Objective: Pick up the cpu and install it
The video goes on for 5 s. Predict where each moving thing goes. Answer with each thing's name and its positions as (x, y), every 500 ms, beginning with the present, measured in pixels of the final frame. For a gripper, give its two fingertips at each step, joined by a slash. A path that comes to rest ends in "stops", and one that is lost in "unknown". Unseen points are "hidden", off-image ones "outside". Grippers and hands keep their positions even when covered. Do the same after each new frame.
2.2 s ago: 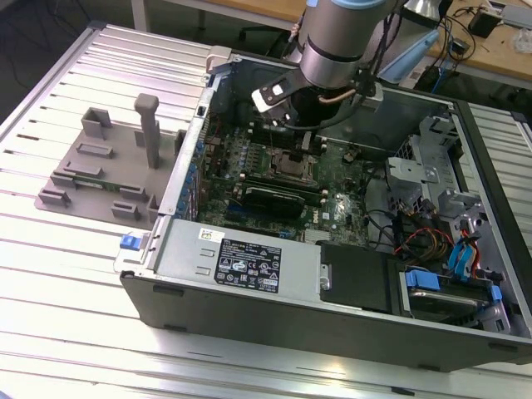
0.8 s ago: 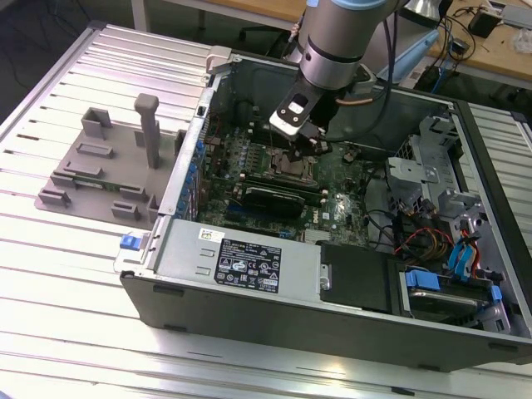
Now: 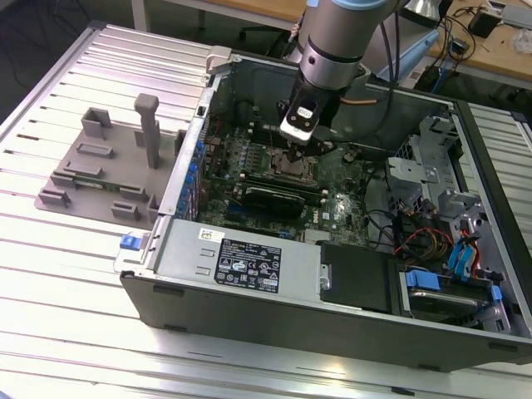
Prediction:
black robot gripper: (290, 162)/(293, 160) (290, 162)/(293, 161) (289, 162)/(293, 162) (289, 163)/(293, 163) (289, 163)/(293, 163) (289, 163)/(293, 164) (289, 165)/(293, 165) (288, 165)/(292, 165) (285, 165)/(289, 166) (280, 166)/(284, 167) (275, 167)/(280, 168)

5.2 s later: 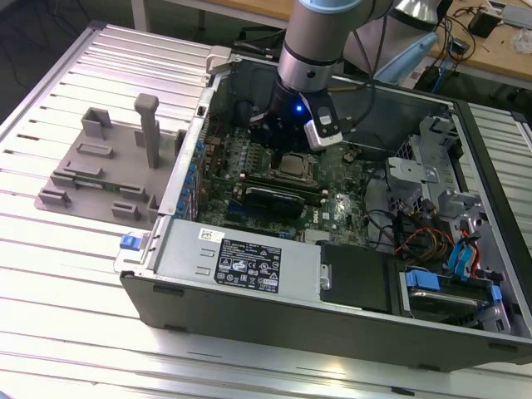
black robot gripper: (274, 167)/(278, 168) (273, 167)/(277, 168) (273, 167)/(277, 168) (273, 167)/(277, 168) (270, 165)/(274, 166) (269, 165)/(273, 166) (269, 162)/(274, 163) (271, 159)/(275, 160) (276, 156)/(280, 157) (284, 156)/(288, 157) (296, 159)/(300, 160)

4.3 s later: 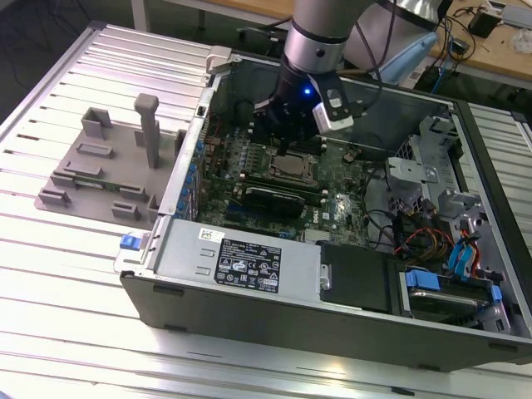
black robot gripper: (279, 155)/(283, 155) (291, 158)/(295, 158) (296, 157)/(301, 158) (298, 152)/(302, 153) (300, 146)/(304, 147) (300, 146)/(304, 147) (301, 144)/(305, 145) (303, 141)/(307, 142) (304, 137)/(309, 137) (305, 134)/(309, 134) (303, 132)/(307, 133)

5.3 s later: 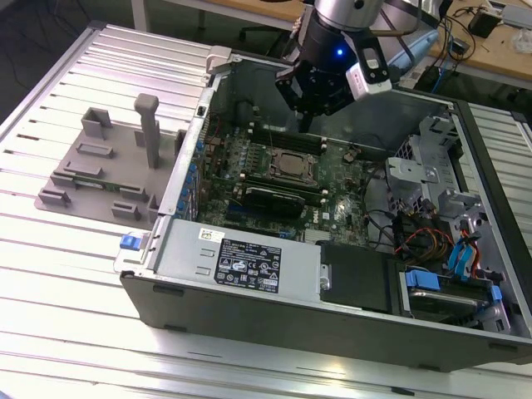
black robot gripper: (301, 131)/(305, 132) (292, 130)/(296, 130) (284, 129)/(289, 130) (278, 131)/(282, 131) (273, 130)/(277, 131) (267, 129)/(272, 130) (263, 128)/(267, 129) (260, 126)/(264, 126) (257, 126)/(261, 126) stops

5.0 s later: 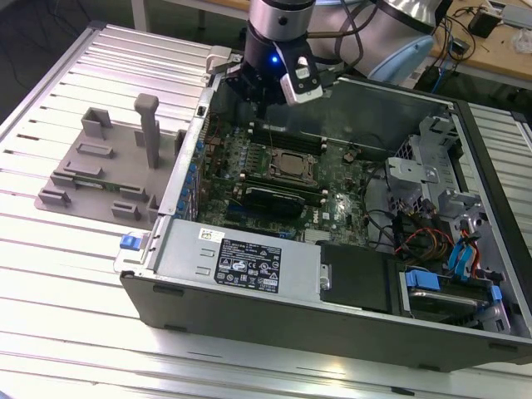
metal CPU socket lever: (270, 136) (270, 136) (270, 136) (271, 136) (273, 135) (278, 137) (284, 140) (291, 143) stops
black robot gripper: (258, 121)/(262, 122) (258, 123)/(262, 124) (258, 124)/(262, 125) (260, 125)/(264, 126) (265, 126)/(270, 127) (271, 128)/(275, 129) (275, 131)/(279, 132) (280, 134)/(284, 135) (282, 135)/(286, 136) stops

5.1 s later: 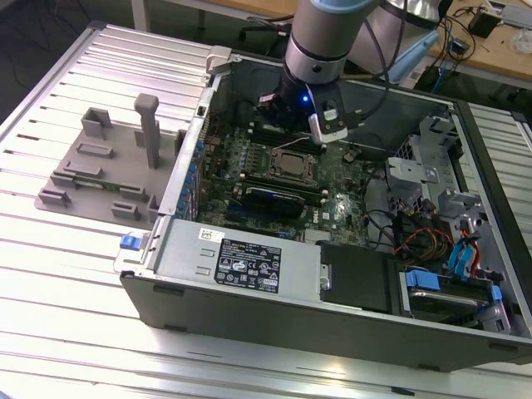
black robot gripper: (285, 137)/(289, 138) (288, 139)/(292, 139) (290, 140)/(294, 141) (292, 142)/(297, 142) (293, 142)/(298, 143) (294, 142)/(298, 143) (295, 143)/(299, 144) stops

